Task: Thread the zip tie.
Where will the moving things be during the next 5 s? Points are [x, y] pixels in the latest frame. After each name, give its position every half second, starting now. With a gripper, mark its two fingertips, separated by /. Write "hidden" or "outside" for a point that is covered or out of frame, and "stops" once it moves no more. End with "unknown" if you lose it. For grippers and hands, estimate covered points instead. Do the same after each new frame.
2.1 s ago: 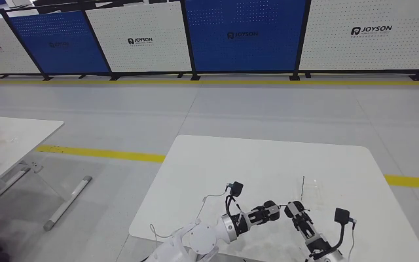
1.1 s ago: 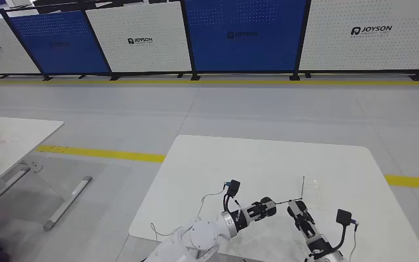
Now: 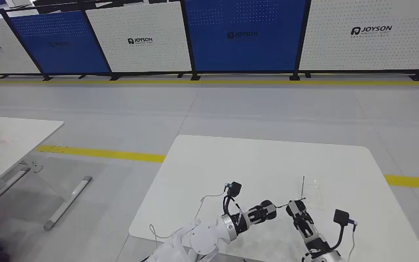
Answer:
black zip tie: [282, 206] [281, 206] [281, 207] [282, 208] [283, 208] [285, 207] [285, 206] [284, 205] [278, 198] [272, 186] [271, 185]
robot's left gripper: [277, 205]/[277, 205] [277, 204]/[277, 204] [278, 204]/[278, 204] [280, 207]/[281, 207] [282, 206]/[282, 206] [280, 207]/[281, 207] [277, 204]/[278, 204] [278, 204]/[278, 204] [271, 193]/[271, 193] [266, 185]/[266, 185] [263, 184]/[263, 183]
robot's right gripper: [288, 200]/[290, 201] [287, 202]/[287, 202] [286, 203]/[287, 203] [288, 202]/[288, 202] [287, 202]/[287, 202] [291, 201]/[291, 201] [292, 201]/[293, 201] [292, 201]/[292, 201] [289, 201]/[295, 204] [294, 203]/[303, 206] [282, 207]/[310, 204]

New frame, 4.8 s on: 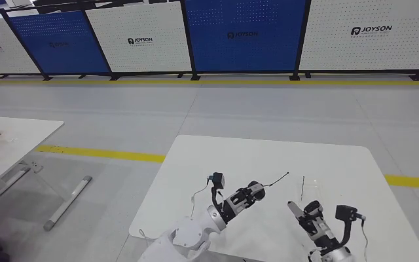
black zip tie: [270, 185] [272, 187] [276, 191] [282, 196] [283, 198] [283, 199] [284, 200] [285, 200] [283, 201] [286, 201] [287, 202]
robot's left gripper: [263, 183]/[263, 183] [265, 185]/[265, 185] [269, 189]/[269, 189] [275, 194]/[275, 194] [276, 196]/[277, 196] [277, 196]/[277, 196] [278, 198]/[278, 198] [278, 198]/[278, 198] stops
robot's right gripper: [288, 203]/[309, 203] [281, 207]/[309, 204] [279, 210]/[309, 201] [273, 209]/[297, 200] [275, 204]/[286, 199] [276, 203]/[284, 200] [279, 203]/[285, 200] [279, 203]/[285, 200] [282, 202]/[283, 201] [281, 202]/[282, 202] [280, 203]/[285, 200]

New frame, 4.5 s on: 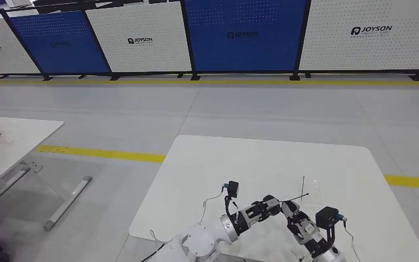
black zip tie: [286, 201] [287, 202] [288, 202] [288, 203] [286, 205] [285, 206] [284, 207] [284, 208] [285, 210] [276, 200] [267, 194]
robot's left gripper: [279, 199]/[280, 199] [281, 200]/[281, 200] [281, 201]/[281, 201] [281, 201]/[281, 201] [283, 202]/[283, 202] [287, 206]/[287, 206] [289, 208]/[289, 208] [288, 207]/[288, 207] [289, 210]/[289, 210] [280, 198]/[280, 198] [269, 188]/[269, 188]
robot's right gripper: [281, 202]/[282, 202] [280, 203]/[285, 200] [280, 203]/[285, 200] [280, 203]/[284, 201] [281, 202]/[282, 202] [280, 202]/[280, 202] [280, 202]/[280, 202] [280, 203]/[281, 203] [280, 202]/[280, 202] [279, 204]/[291, 198] [307, 208]/[329, 198]

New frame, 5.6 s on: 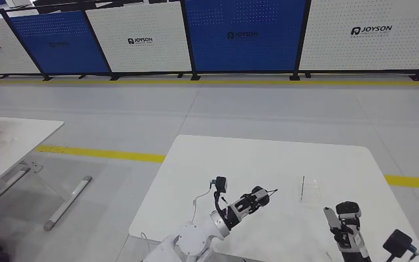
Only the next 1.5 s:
black zip tie: [265, 194] [259, 187] [254, 180] [250, 177]
robot's left gripper: [267, 189]/[267, 189] [263, 184]/[263, 183] [251, 173]/[251, 173] [251, 173]/[251, 173]
robot's right gripper: [326, 209]/[345, 201] [383, 198]/[388, 203] outside/[415, 210] outside/[415, 210]

